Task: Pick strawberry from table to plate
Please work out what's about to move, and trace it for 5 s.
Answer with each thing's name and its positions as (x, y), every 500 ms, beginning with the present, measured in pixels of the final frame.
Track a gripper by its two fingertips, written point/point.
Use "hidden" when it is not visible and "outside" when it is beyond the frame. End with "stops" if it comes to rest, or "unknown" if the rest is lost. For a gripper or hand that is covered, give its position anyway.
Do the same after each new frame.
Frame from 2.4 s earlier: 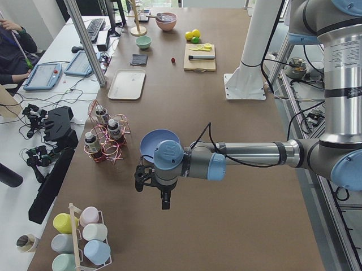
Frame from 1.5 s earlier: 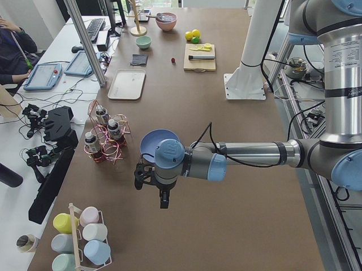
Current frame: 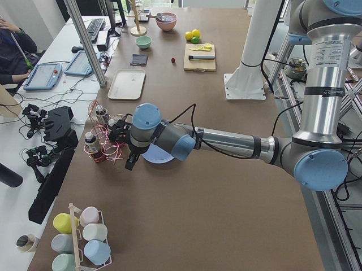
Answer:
blue plate: (160, 145) (160, 145) (160, 145) (160, 145) (160, 144) (158, 140) (157, 121) (162, 102) (169, 85) stops
robot's left gripper: (131, 168)/(140, 150) (138, 160)/(145, 144) (144, 163)/(149, 147) (147, 168)/(150, 154) (150, 168)/(153, 159) (151, 157)/(151, 156) (152, 131)/(152, 130) (163, 105)/(163, 104) (168, 96)/(168, 95) (166, 99)/(166, 93) (158, 107)/(159, 94)
robot's right gripper: (171, 1)/outside (167, 9)/(166, 5) (165, 17)/(165, 13) (164, 22)/(164, 18) (164, 23)/(164, 19) (164, 23)/(164, 19) (165, 24)/(164, 21) (165, 27)/(165, 23) (165, 28)/(165, 24) (166, 31)/(166, 27) (168, 41)/(168, 36)

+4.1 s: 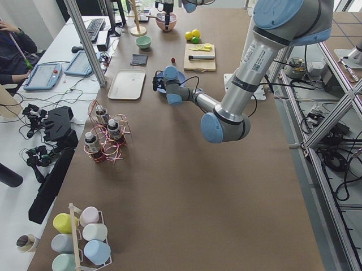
red strawberry: (173, 60) (173, 60) (173, 60) (173, 60) (173, 60) (173, 60) (173, 60) (173, 60) (172, 60) (171, 60) (170, 67)
robot's left gripper: (168, 95)/(168, 95) (166, 100)/(166, 93) (155, 110)/(157, 97) (143, 148)/(147, 132) (135, 186)/(143, 166) (138, 198)/(147, 177) (137, 197)/(146, 176) (137, 196)/(145, 175) (136, 196)/(145, 175) (138, 197)/(146, 176) (139, 198)/(147, 177)
robot's right gripper: (165, 28)/(165, 24) (166, 31)/(166, 28) (168, 42)/(169, 38) (173, 53)/(174, 47) (174, 59)/(174, 52) (170, 61)/(170, 55) (170, 62)/(170, 55) (170, 61)/(170, 56) (171, 60)/(171, 57) (169, 57)/(169, 55) (167, 68)/(168, 65)

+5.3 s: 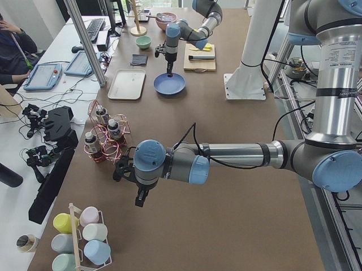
red strawberry: (170, 75) (170, 82) stops
robot's left gripper: (141, 200)/(149, 179) (142, 201)/(150, 179) (142, 200)/(150, 179) (142, 200)/(150, 179) (142, 200)/(150, 179) (142, 201)/(150, 180) (145, 203)/(152, 181) (145, 202)/(152, 181) (146, 202)/(153, 181) (146, 205)/(153, 183) (145, 212)/(152, 191)
robot's right gripper: (168, 75)/(169, 73) (167, 83)/(168, 80) (168, 84)/(168, 82) (168, 85)/(168, 82) (166, 83)/(168, 76) (156, 62)/(158, 55) (152, 29)/(153, 23) (163, 12)/(161, 5) (171, 6)/outside stops

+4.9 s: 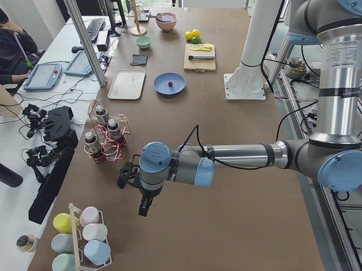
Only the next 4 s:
robot's left gripper: (145, 212)/(152, 190) (151, 216)/(157, 194) (155, 218)/(160, 195) (157, 219)/(163, 197) (159, 220)/(164, 198) (159, 220)/(164, 198) (159, 220)/(165, 198) (160, 218)/(165, 195) (160, 217)/(165, 195)

